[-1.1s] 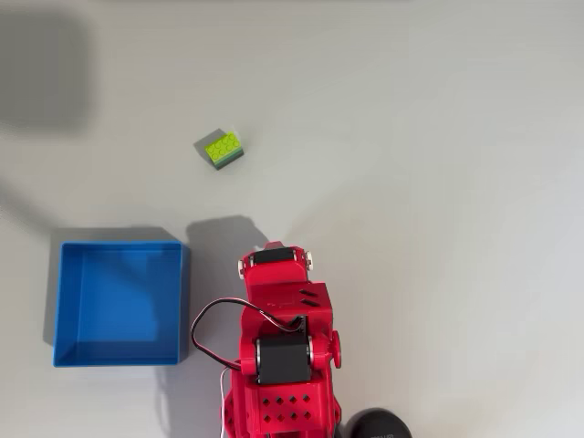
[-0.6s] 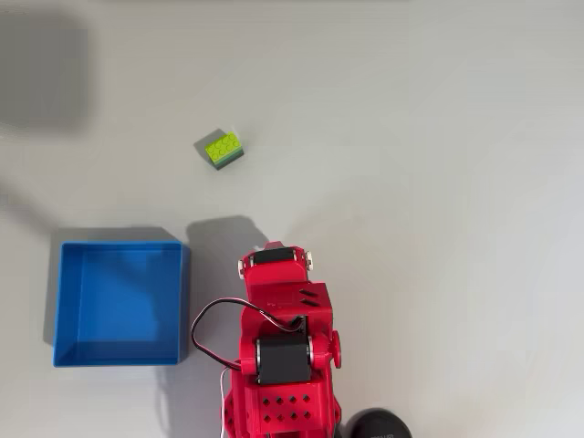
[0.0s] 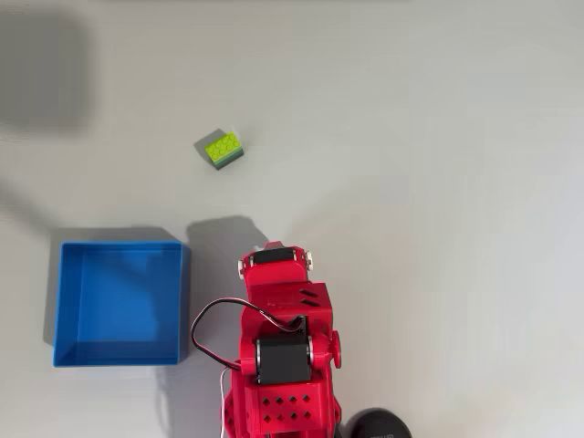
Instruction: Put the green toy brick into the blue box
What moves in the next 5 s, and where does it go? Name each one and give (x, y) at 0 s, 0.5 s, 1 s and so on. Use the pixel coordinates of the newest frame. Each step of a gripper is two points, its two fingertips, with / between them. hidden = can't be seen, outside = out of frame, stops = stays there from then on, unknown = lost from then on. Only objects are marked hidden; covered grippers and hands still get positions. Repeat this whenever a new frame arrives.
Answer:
red robot gripper: (273, 243)/(274, 248) (270, 231)/(272, 242) (258, 217)/(261, 230) (244, 194)/(248, 213) (232, 164)/(238, 191) (222, 133)/(230, 168) (214, 129)/(225, 165) (217, 133)/(227, 165) (220, 142)/(226, 163) (202, 137)/(210, 158) (163, 155)/(174, 176)

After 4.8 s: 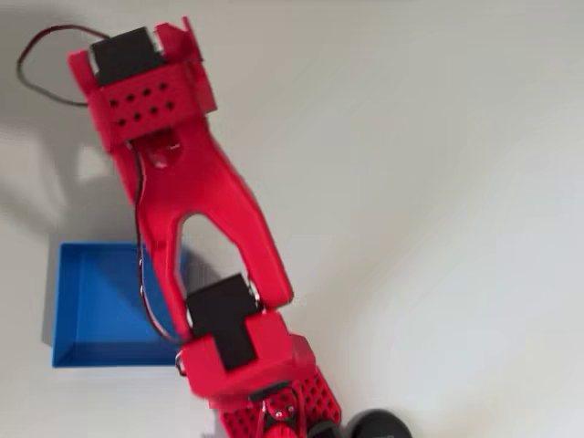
green toy brick: hidden (151, 204) (133, 231) (114, 258) (114, 278) (130, 286) stops
red robot gripper: (176, 128)/(185, 150) (142, 195)/(158, 214) (123, 224)/(140, 241) (103, 252)/(123, 267) (86, 267)/(114, 284) (78, 261)/(114, 285) (102, 252)/(133, 277) (165, 239)/(185, 264) (228, 225)/(237, 251) (264, 233)/(268, 258) (271, 241)/(274, 257)

